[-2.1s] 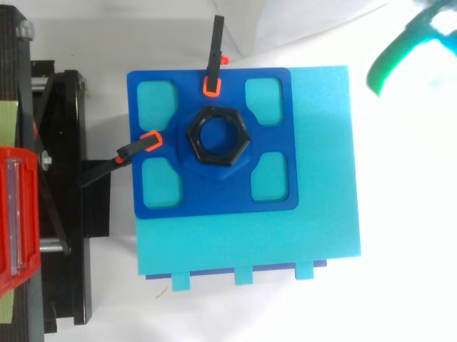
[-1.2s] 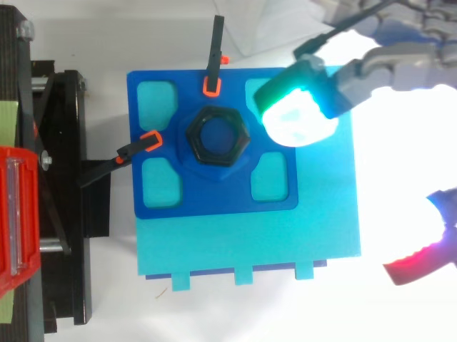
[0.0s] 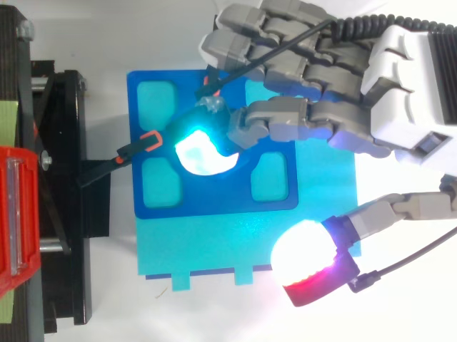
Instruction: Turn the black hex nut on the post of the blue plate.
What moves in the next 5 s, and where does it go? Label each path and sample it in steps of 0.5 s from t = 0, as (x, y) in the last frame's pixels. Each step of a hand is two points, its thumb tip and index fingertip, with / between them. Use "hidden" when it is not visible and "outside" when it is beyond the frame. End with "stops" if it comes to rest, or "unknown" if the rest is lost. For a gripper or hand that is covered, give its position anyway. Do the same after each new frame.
five-fingered robot hand: (280, 278)/(181, 157) (260, 289)/(165, 177) (258, 297)/(165, 188) (256, 304)/(166, 200) (252, 301)/(162, 205) (243, 282)/(150, 199) (235, 263)/(139, 191) (229, 249)/(135, 180) (224, 239)/(138, 173) (222, 239)/(137, 170) (220, 239)/(135, 167)

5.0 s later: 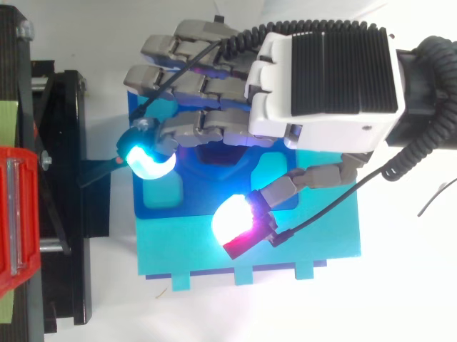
five-fingered robot hand: (220, 239)/(135, 167) (223, 235)/(138, 157) (227, 225)/(141, 151) (231, 219)/(141, 153) (234, 214)/(142, 154) (236, 213)/(144, 154) (238, 212)/(147, 153) (242, 211)/(151, 151) (247, 205)/(156, 146) (251, 201)/(159, 137) (261, 211)/(162, 132)

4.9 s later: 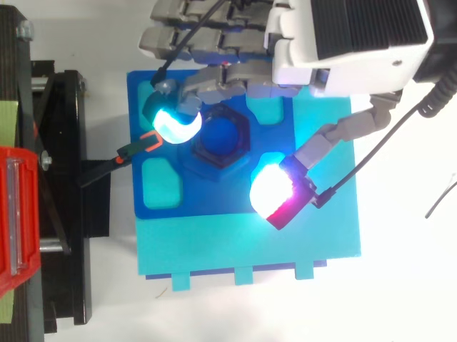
five-fingered robot hand: (260, 212)/(161, 133) (264, 208)/(164, 130) (266, 201)/(167, 123) (272, 190)/(173, 112) (284, 185)/(179, 107) (292, 182)/(188, 101) (309, 182)/(207, 99) (327, 185)/(227, 102) (330, 186)/(228, 107) (316, 181)/(207, 110) (301, 176)/(185, 113)

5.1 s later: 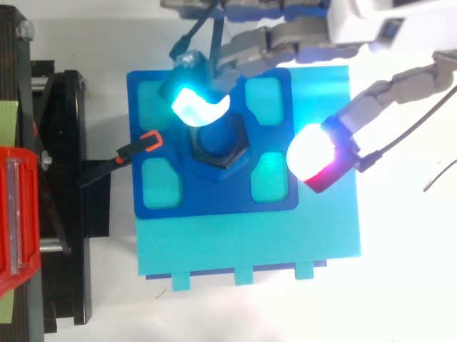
five-fingered robot hand: (298, 175)/(181, 114) (265, 187)/(159, 134) (253, 189)/(147, 136) (248, 192)/(144, 141) (248, 192)/(146, 141) (247, 185)/(149, 132) (250, 185)/(153, 130) (254, 192)/(156, 126) (264, 191)/(162, 120) (276, 188)/(169, 116) (290, 185)/(182, 110)

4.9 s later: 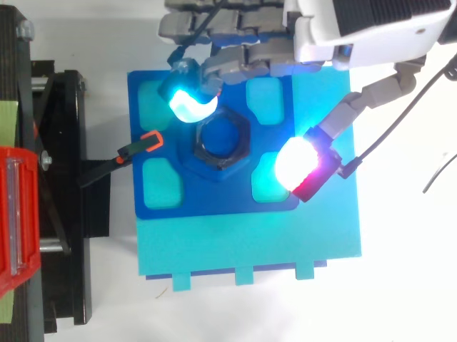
five-fingered robot hand: (286, 185)/(178, 112) (310, 184)/(199, 102) (328, 187)/(219, 105) (349, 206)/(242, 121) (345, 214)/(227, 117) (293, 218)/(164, 135) (245, 212)/(129, 170) (238, 210)/(126, 170) (245, 210)/(135, 164) (247, 202)/(136, 152) (248, 197)/(140, 146)

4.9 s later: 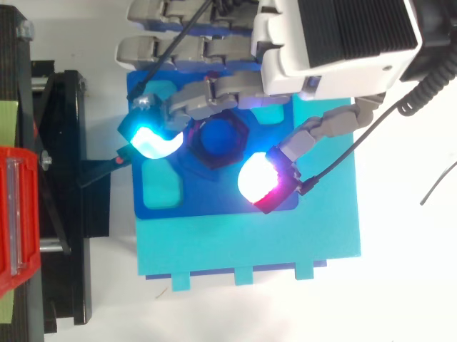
five-fingered robot hand: (248, 197)/(139, 147) (248, 195)/(142, 144) (251, 192)/(146, 140) (252, 189)/(147, 135) (252, 187)/(149, 132) (251, 185)/(153, 130) (251, 185)/(156, 128) (253, 188)/(158, 126) (256, 191)/(160, 124) (263, 196)/(163, 123) (272, 196)/(165, 120)

